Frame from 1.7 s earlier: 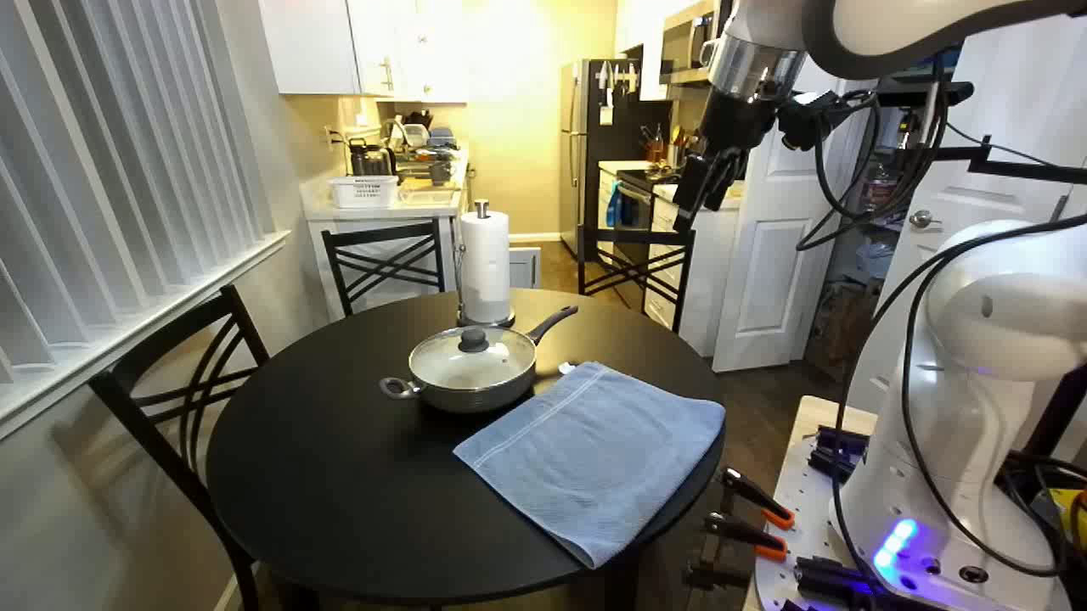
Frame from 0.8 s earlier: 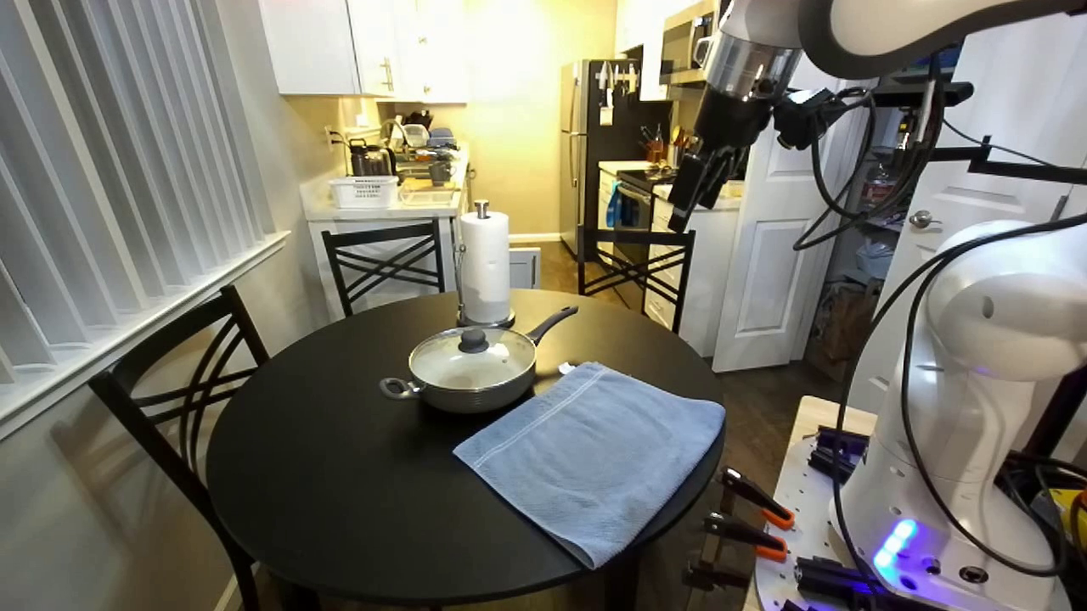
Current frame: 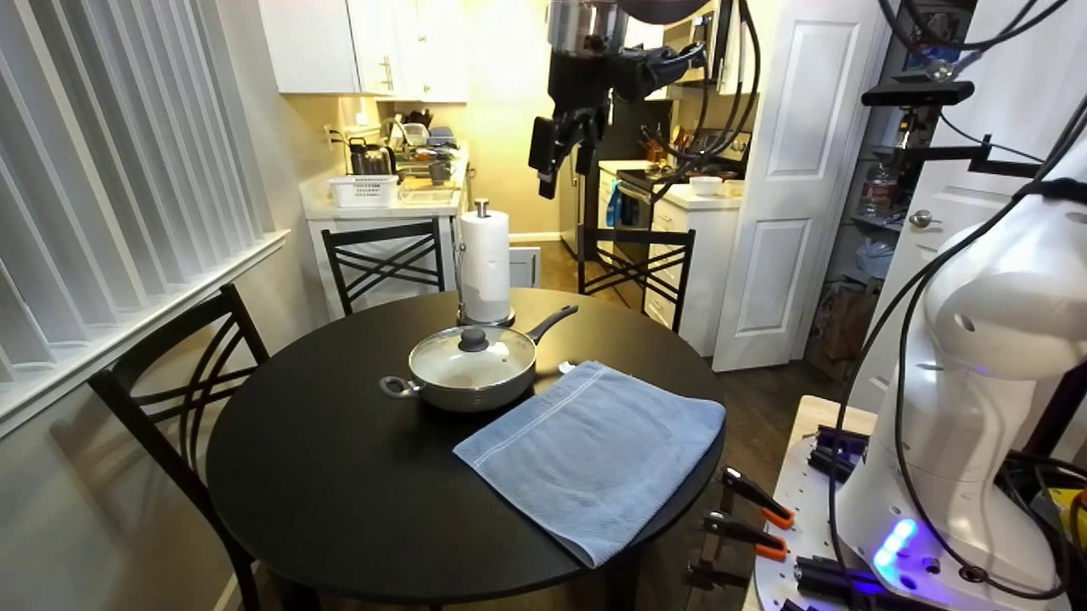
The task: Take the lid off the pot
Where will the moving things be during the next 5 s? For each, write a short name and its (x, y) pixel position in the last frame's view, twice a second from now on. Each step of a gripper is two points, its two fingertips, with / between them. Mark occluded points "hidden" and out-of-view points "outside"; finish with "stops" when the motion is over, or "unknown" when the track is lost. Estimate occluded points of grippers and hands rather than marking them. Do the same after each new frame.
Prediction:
gripper: (583, 174)/(550, 195) (534, 212)/(497, 227) (530, 215)/(493, 228) (533, 240)/(498, 258) (504, 309)/(469, 324) (499, 312)/(463, 322) (493, 324)/(457, 334) (495, 326)/(460, 337) stops

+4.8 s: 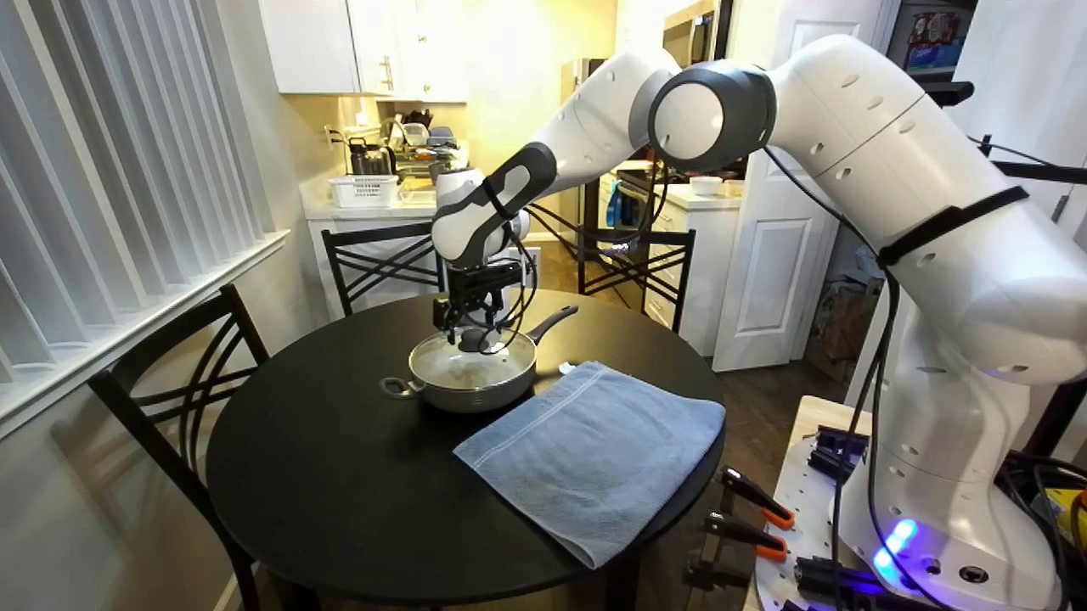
glass pot lid with dark knob: (472, 356) (472, 356) (472, 356) (472, 356) (472, 356) (472, 356) (470, 352) (466, 343) (462, 334) (460, 325) (473, 332)
gripper: (489, 329)/(454, 342) (487, 328)/(452, 340) (484, 325)/(449, 337) (490, 329)/(455, 341) (494, 330)/(459, 344) (493, 329)/(458, 343) (489, 333)/(462, 343) (485, 335)/(463, 343) (478, 321)/(456, 328) (472, 301)/(449, 307) (484, 307)/(461, 313)

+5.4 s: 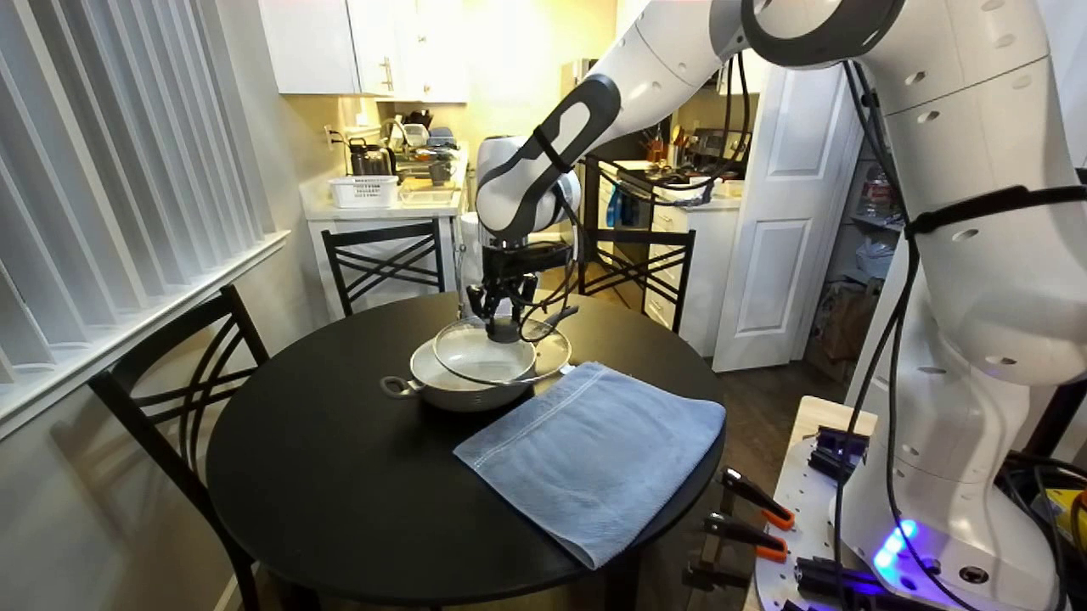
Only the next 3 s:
glass pot lid with dark knob: (503, 350) (550, 367) (580, 379) (593, 394) (596, 407) (597, 413) (598, 417)
gripper: (513, 324)/(490, 331) (560, 339)/(539, 348) (589, 352)/(569, 363) (602, 365)/(582, 376) (604, 382)/(584, 394) (606, 382)/(580, 397) (587, 355)/(554, 372)

